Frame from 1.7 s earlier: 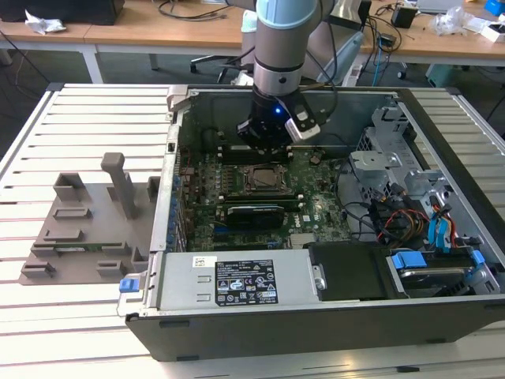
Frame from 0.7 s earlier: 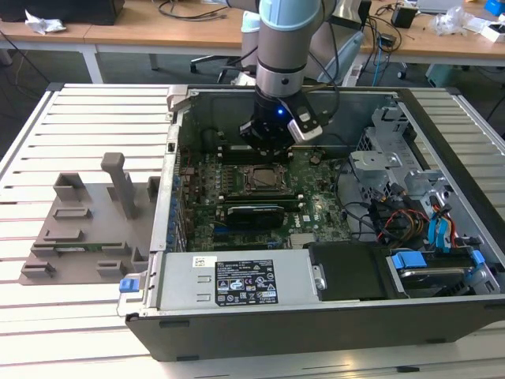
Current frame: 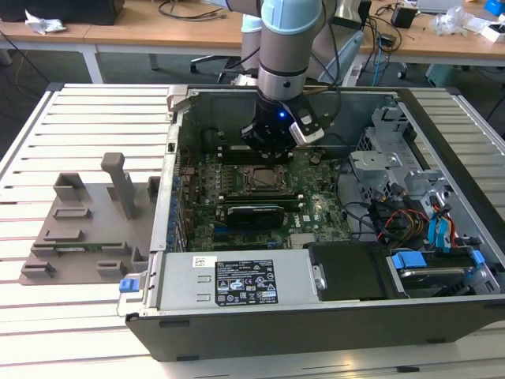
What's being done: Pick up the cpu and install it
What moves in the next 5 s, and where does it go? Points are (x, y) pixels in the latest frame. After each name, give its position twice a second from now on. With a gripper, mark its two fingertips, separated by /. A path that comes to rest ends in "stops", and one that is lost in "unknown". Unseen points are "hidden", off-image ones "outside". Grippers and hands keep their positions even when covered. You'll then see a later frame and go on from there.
gripper: (269, 167)/(268, 167) (269, 167)/(269, 167) (270, 168)/(270, 168) (271, 171)/(270, 171) (271, 170)/(271, 170) (271, 168)/(271, 168) (271, 166)/(271, 166) (272, 162)/(272, 162) (273, 157)/(272, 157) stops

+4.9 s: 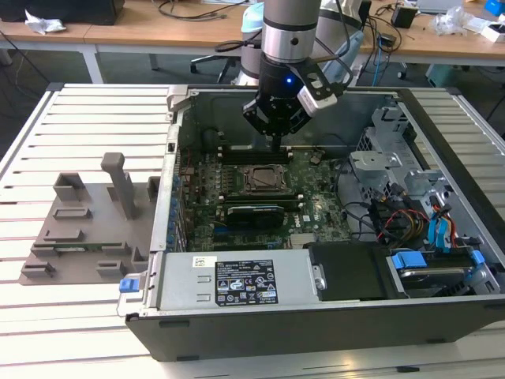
gripper: (273, 154)/(273, 154) (273, 154)/(273, 154) (274, 156)/(273, 156) (275, 161)/(274, 161) (275, 163)/(275, 163) (275, 164)/(275, 164) (275, 166)/(275, 166) (276, 168)/(275, 168) stops

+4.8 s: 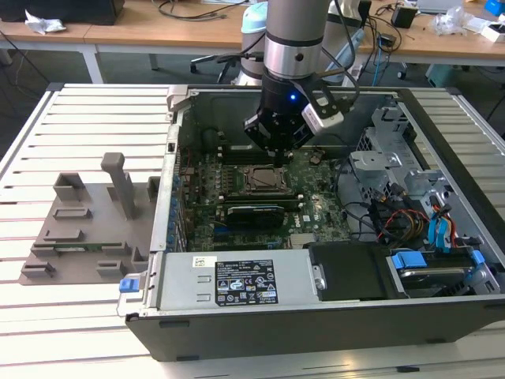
gripper: (276, 170)/(276, 170) (276, 171)/(276, 171) (276, 172)/(276, 172) (277, 174)/(276, 174) (276, 167)/(275, 167) (275, 167)/(275, 167) (275, 171)/(275, 171) (276, 179)/(276, 179) (270, 187)/(270, 187) (262, 193)/(262, 193) (256, 197)/(255, 197)

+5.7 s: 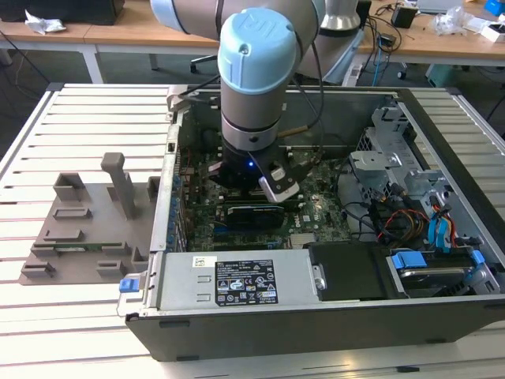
gripper: (245, 199)/(245, 199) (241, 198)/(241, 198) (240, 196)/(240, 196) (240, 196)/(240, 196) (240, 197)/(240, 197) (244, 192)/(243, 192) (249, 189)/(249, 189) (254, 186)/(254, 186) (258, 183)/(257, 183) (259, 180)/(258, 180) (261, 179)/(260, 179)

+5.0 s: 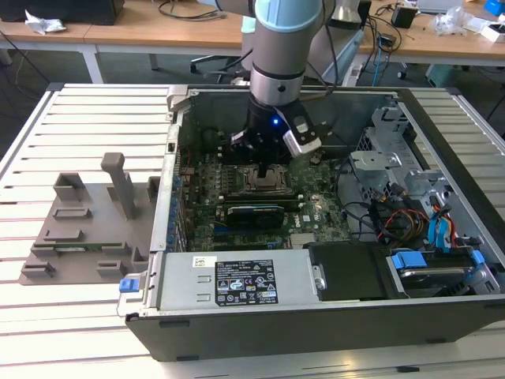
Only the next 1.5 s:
gripper: (261, 179)/(260, 179) (262, 174)/(262, 174) (263, 168)/(262, 168) (263, 161)/(263, 161)

